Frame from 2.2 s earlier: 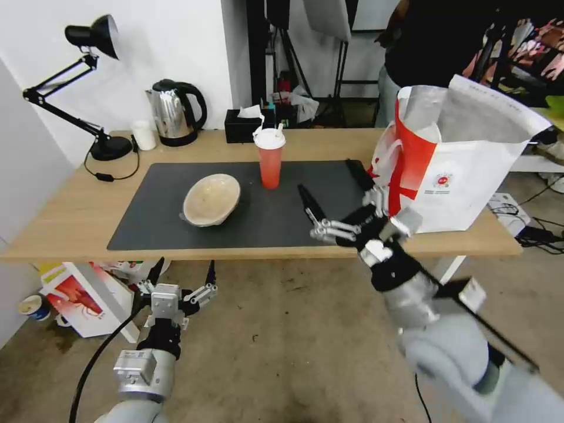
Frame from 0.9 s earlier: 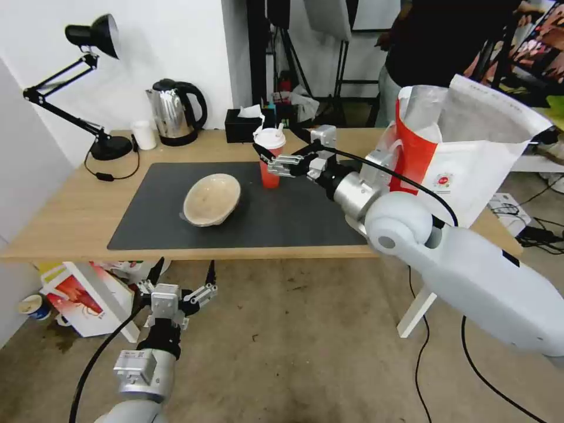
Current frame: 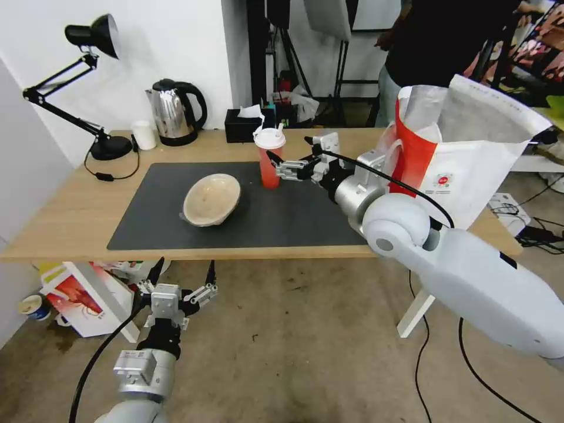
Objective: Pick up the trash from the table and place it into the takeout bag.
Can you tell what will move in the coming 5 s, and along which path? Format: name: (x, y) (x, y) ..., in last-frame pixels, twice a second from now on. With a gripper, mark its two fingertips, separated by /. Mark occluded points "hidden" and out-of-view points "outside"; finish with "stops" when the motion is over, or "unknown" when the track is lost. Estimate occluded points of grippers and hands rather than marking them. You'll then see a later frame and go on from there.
red drink cup with white lid: (270, 158) (270, 158) (270, 158) (270, 158) (270, 158) (270, 158) (270, 158) (270, 158) (270, 158) (270, 153) (270, 146)
robot's right gripper: (304, 138)/(268, 152) (307, 145)/(272, 153) (292, 149)/(259, 156) (289, 148)/(257, 154) (285, 146)/(253, 152) (287, 145)/(256, 151) (288, 146)/(257, 151) (285, 148)/(255, 153) (283, 152)/(255, 156) (276, 160)/(261, 162) (271, 159)/(266, 160)

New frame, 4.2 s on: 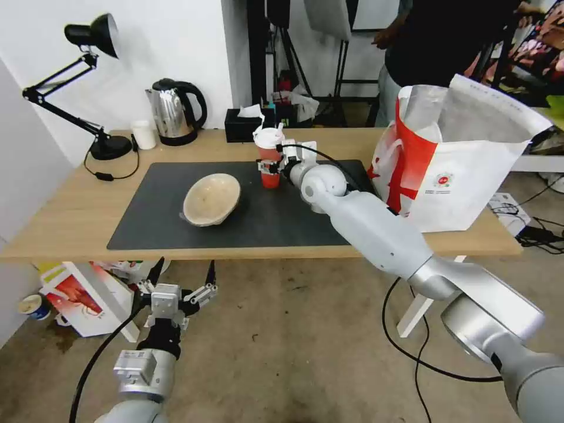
red drink cup with white lid: (270, 158) (270, 151) (270, 144) (275, 128) (306, 85) (359, 78) (393, 76) (427, 74) (461, 72) (459, 84) (444, 105)
robot's right gripper: (280, 157)/(257, 160) (274, 160)/(263, 162) (269, 158)/(267, 158) (271, 142)/(269, 142) (300, 93)/(298, 93) (351, 84)/(349, 84) (403, 76)/(401, 76) (437, 73)/(435, 73) (456, 78)/(453, 77) (455, 88)/(453, 88) (450, 106)/(442, 105)

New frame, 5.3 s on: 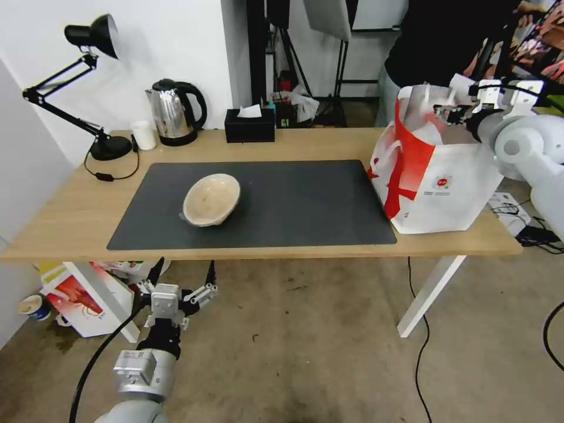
red drink cup with white lid: (430, 122) (433, 132) (437, 141) stops
robot's right gripper: (458, 106)/(435, 106) (473, 101)/(431, 102) (464, 80)/(423, 77) (436, 25)/(400, 12) (369, 48)/(335, 45) (319, 125)/(287, 145) (313, 178)/(279, 210) (349, 197)/(307, 216) (372, 206)/(326, 217) (387, 220)/(340, 228) (405, 246)/(356, 250)

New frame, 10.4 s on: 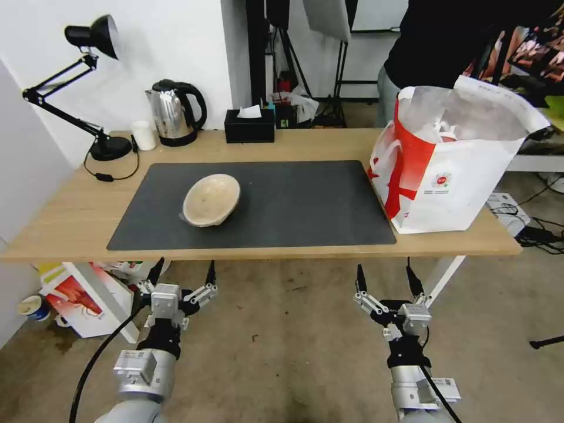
robot's left gripper: (165, 260)/(212, 262) (164, 261)/(211, 262) (153, 269)/(192, 258) (148, 272)/(183, 256) (143, 254)/(179, 236) (150, 247)/(181, 225) (182, 241)/(191, 210) (183, 243)/(191, 211) (177, 244)/(187, 213) (168, 244)/(180, 212) (164, 238)/(173, 205)

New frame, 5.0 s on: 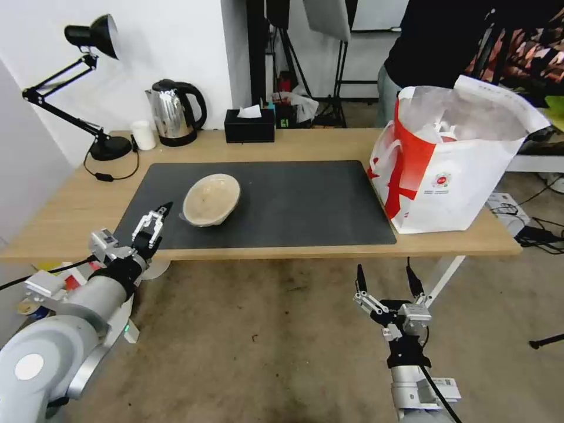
robot's left gripper: (164, 238)/(173, 205) (151, 238)/(163, 206) (154, 241)/(166, 209) (162, 240)/(173, 209) (162, 239)/(175, 208) (167, 234)/(179, 202) (171, 231)/(184, 199) (174, 229)/(187, 197) (177, 229)/(189, 197) (179, 228)/(191, 197) (183, 228)/(194, 196)

